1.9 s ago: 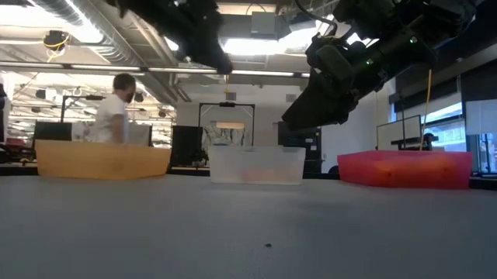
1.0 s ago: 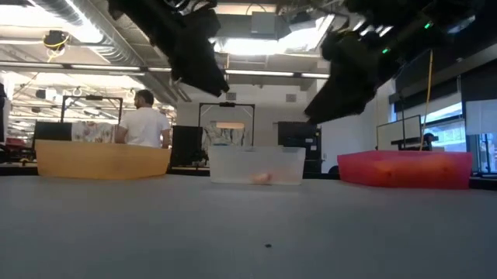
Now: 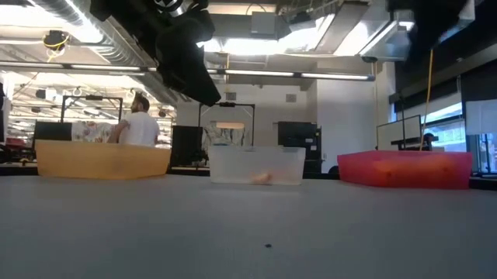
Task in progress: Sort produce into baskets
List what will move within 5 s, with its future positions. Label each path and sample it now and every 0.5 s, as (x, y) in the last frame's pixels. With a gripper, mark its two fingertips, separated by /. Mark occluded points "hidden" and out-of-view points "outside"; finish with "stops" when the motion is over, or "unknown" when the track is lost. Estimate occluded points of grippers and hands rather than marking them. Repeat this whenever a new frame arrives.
red apple: hidden hidden hidden hidden hidden hidden (495, 169) (479, 162) (409, 143) (311, 115) (267, 78)
robot's left gripper: (214, 105)/(219, 100) (213, 105)/(218, 101) (213, 106)/(218, 101) (213, 105)/(218, 101) (213, 106)/(218, 101) (213, 105)/(218, 101) (213, 105)/(218, 101) (213, 106)/(217, 101) (216, 100)/(220, 94) (237, 75)/(243, 63) (260, 73)/(272, 53)
robot's right gripper: (405, 65)/(403, 72) (459, 69)/(452, 82) outside/(489, 109) outside/(490, 118) outside outside outside outside (420, 135)/(413, 134) (320, 113)/(322, 118) (275, 76)/(278, 87)

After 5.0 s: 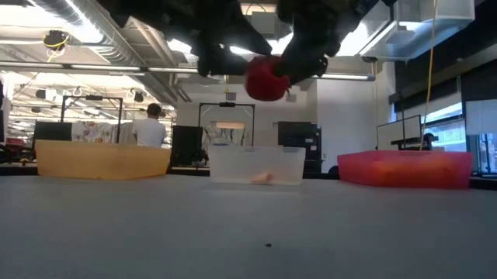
red apple: (267, 78) (266, 89) (239, 88) (181, 79) (139, 86) (133, 124) (138, 136) hidden hidden hidden hidden
robot's left gripper: (260, 73)/(272, 53) (264, 89)/(273, 77) (243, 88)/(251, 79) (183, 71)/(192, 70) (134, 75)/(151, 79) (134, 117)/(150, 120) (134, 130)/(150, 133) (131, 135)/(152, 142) (150, 117)/(169, 121) (166, 97)/(183, 88) (169, 101)/(185, 91)
robot's right gripper: (275, 76)/(278, 87) (273, 82)/(276, 93) (292, 66)/(293, 86) (319, 108)/(325, 117) (307, 116)/(315, 133) (307, 117)/(315, 132) (306, 118)/(314, 133) (304, 118)/(313, 134) (303, 116)/(312, 133) (339, 95)/(338, 118) outside/(494, 126)

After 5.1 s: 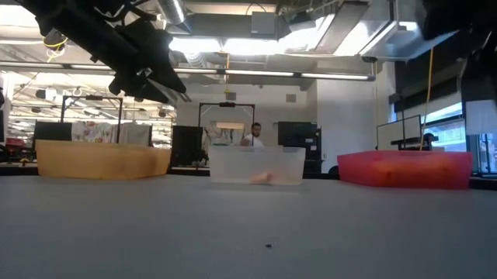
yellow lemon: hidden hidden hidden hidden hidden hidden hidden (404, 102) (386, 118) (385, 139) hidden
robot's right gripper: outside outside outside outside outside outside (490, 94)/(475, 98) (392, 112)/(395, 102) (378, 130)/(385, 119) (379, 147)/(388, 136) (377, 153)/(390, 140)

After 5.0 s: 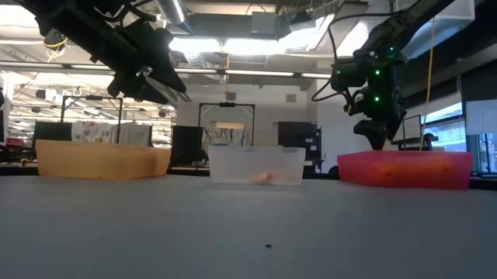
small pinkish produce piece: hidden hidden hidden hidden hidden hidden hidden hidden hidden (350, 132) (299, 109)
robot's right gripper: (377, 153)/(390, 140) (373, 139)/(384, 126) (392, 110)/(400, 112) (466, 79)/(462, 98) outside outside outside outside outside (350, 129)/(350, 131) (296, 103)/(298, 105)

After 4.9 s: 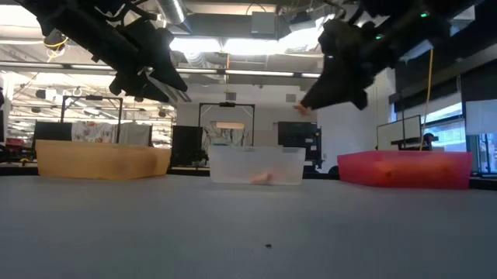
small pinkish produce piece: (302, 109) (287, 110) (293, 180) stops
small tan produce piece: hidden hidden hidden hidden hidden hidden hidden hidden (437, 115) (339, 119) (290, 108)
robot's right gripper: (303, 106)/(304, 108) (286, 108)/(289, 109) (282, 105)/(290, 112) (350, 78)/(345, 96) outside outside outside outside outside (326, 125)/(327, 126) (283, 107)/(285, 108)

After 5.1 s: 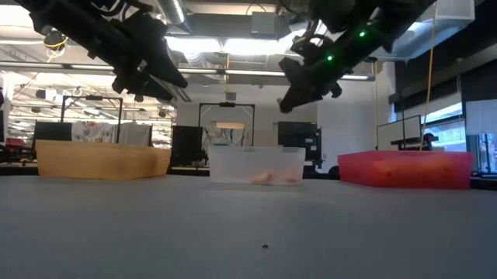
small tan produce piece: (283, 105) (277, 161) (275, 177) stops
small pale green produce piece: hidden hidden hidden hidden hidden hidden hidden hidden hidden (370, 126) (305, 108)
robot's right gripper: (282, 107)/(283, 107) (277, 109)/(287, 113) (320, 83)/(320, 99) (464, 61)/(449, 97) outside outside outside outside outside (408, 127)/(408, 128) (304, 109)/(304, 110)

